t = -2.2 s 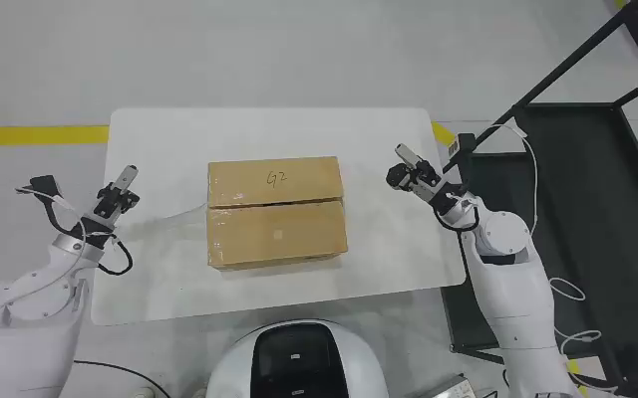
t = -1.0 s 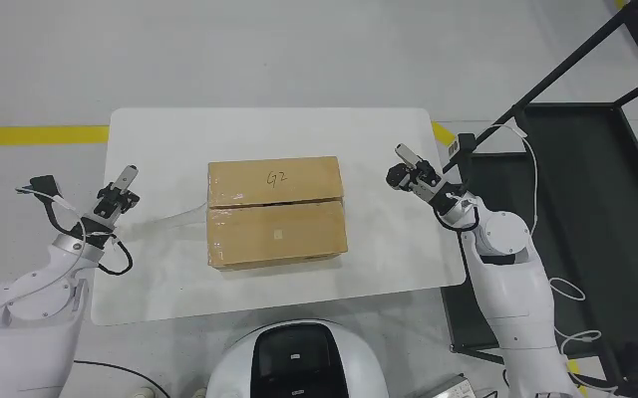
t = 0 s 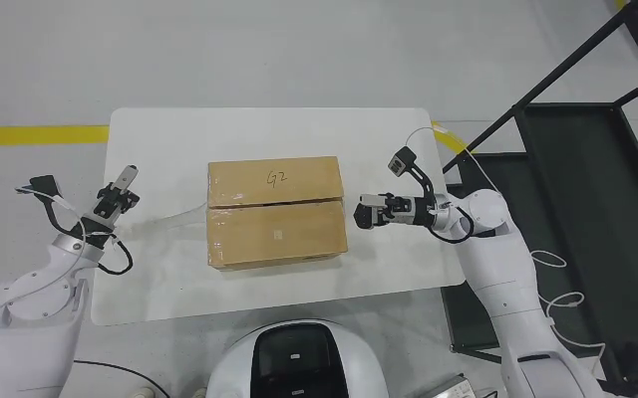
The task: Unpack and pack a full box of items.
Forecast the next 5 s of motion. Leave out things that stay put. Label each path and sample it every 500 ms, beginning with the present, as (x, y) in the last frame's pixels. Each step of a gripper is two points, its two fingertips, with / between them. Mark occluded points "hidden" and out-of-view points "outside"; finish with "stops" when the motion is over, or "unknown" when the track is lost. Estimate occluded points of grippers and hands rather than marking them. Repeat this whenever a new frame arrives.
robot's right gripper: (363, 198)/(353, 215) (361, 189)/(354, 206) (349, 191)/(347, 207) (338, 207)/(337, 217) (342, 204)/(334, 213) (350, 229)/(335, 230) (335, 281)/(323, 275) (323, 301)/(318, 294) (310, 308)/(315, 294) (305, 299)/(312, 279) (329, 268)/(322, 264)

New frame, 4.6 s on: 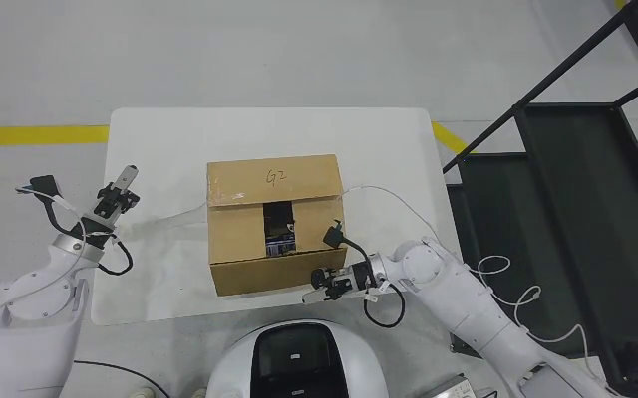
robot's right gripper: (305, 301)/(311, 281) (333, 245)/(327, 252) (333, 194)/(330, 217) (331, 159)/(324, 185) (328, 134)/(319, 160) (327, 134)/(319, 160) (317, 99)/(314, 132) (318, 88)/(320, 125) (309, 102)/(321, 135) (306, 88)/(308, 122) (287, 130)/(290, 156)

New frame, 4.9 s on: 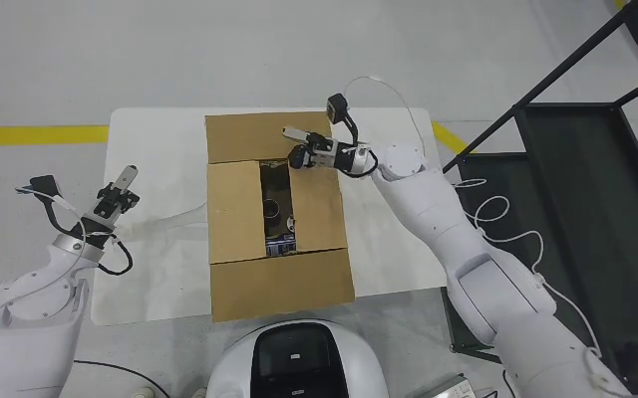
robot's left gripper: (131, 186)/(133, 168) (131, 186)/(133, 168) (146, 179)/(150, 179) (158, 175)/(143, 172) (157, 174)/(147, 171) (155, 169)/(151, 162) (139, 156)/(114, 155) (142, 159)/(100, 157) (175, 176)/(162, 162) (186, 192)/(187, 183) (211, 191)/(216, 183)
robot's right gripper: (286, 128)/(289, 155) (288, 161)/(296, 183) (272, 198)/(286, 215) (272, 198)/(286, 215) (262, 207)/(279, 224) (233, 227)/(257, 241) (193, 233)/(209, 240) (152, 251)/(180, 257) (167, 249)/(190, 252) (252, 193)/(252, 206) (282, 184)/(278, 199)

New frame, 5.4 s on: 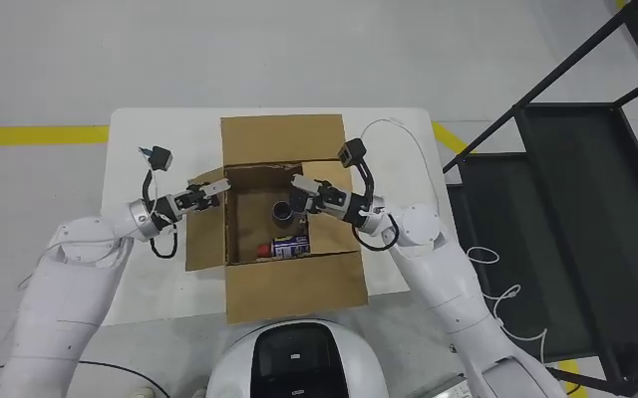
blue spray can with red cap: (296, 246) (297, 246) (298, 246) (298, 246) (298, 246) (298, 246) (299, 246) (300, 246) (302, 242) (306, 238) (307, 237)
robot's left gripper: (222, 190)/(228, 183) (219, 177)/(221, 172) (254, 175)/(265, 174) (281, 178)/(300, 173) (281, 178)/(300, 173) (301, 184)/(326, 173) (320, 176)/(342, 161) (346, 175)/(362, 164) (353, 185)/(368, 176) (337, 186)/(347, 185) (302, 181)/(310, 182)
robot's right gripper: (296, 178)/(289, 195) (313, 184)/(303, 204) (364, 194)/(339, 216) (373, 195)/(342, 220) (373, 195)/(342, 220) (381, 196)/(349, 226) (353, 227)/(337, 253) (333, 249)/(329, 272) (364, 227)/(344, 242) (395, 189)/(380, 200) (376, 177)/(384, 190)

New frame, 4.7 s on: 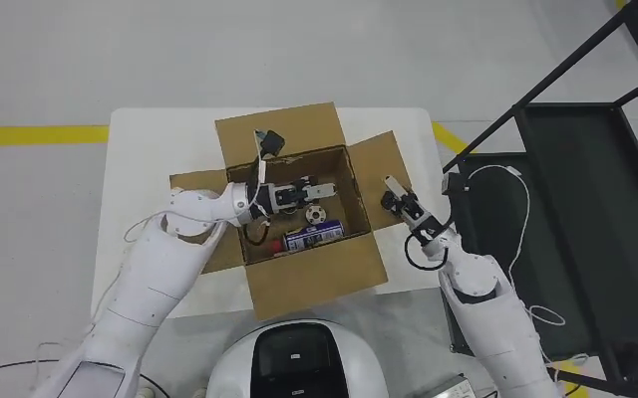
brown cardboard box: (298, 207) (298, 207) (293, 208) (287, 208) (281, 209) stops
dark metal tube: (289, 205) (289, 205) (284, 207) (278, 208) stops
blue spray can with red cap: (307, 237) (307, 237) (300, 239) (293, 241) (287, 242) stops
round silver flange: (316, 215) (316, 215) (310, 218) (305, 220) (301, 221) (301, 221) (301, 221) (301, 221) hidden hidden hidden
robot's left gripper: (325, 187)/(334, 190) (287, 173)/(293, 172) (257, 158)/(254, 150) (242, 159)/(235, 150) (226, 170)/(225, 161) (213, 182)/(207, 184) stops
robot's right gripper: (388, 178)/(385, 191) (371, 182)/(381, 193) (355, 200)/(366, 209) (340, 207)/(352, 215) (332, 204)/(341, 193) (275, 234)/(301, 202) (271, 229)/(299, 198) (270, 230)/(300, 199) (254, 228)/(294, 197) (246, 222)/(287, 192) (254, 214)/(281, 196)

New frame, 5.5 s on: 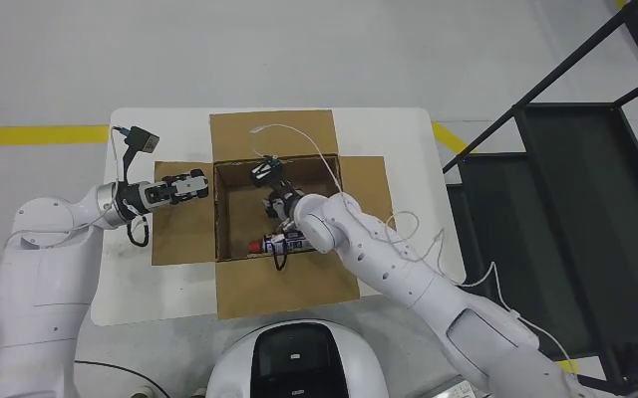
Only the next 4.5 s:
dark metal tube: (275, 207) (303, 207) (310, 207) (339, 194) (390, 175) (416, 175) (413, 179) stops
robot's right gripper: (262, 202)/(276, 192) (286, 202)/(301, 191) (292, 202)/(307, 191) (312, 190)/(328, 180) (389, 165)/(405, 159) (405, 167)/(420, 165) (403, 172)/(417, 171) (401, 174)/(414, 173) (393, 165)/(434, 166) (354, 169)/(404, 148)

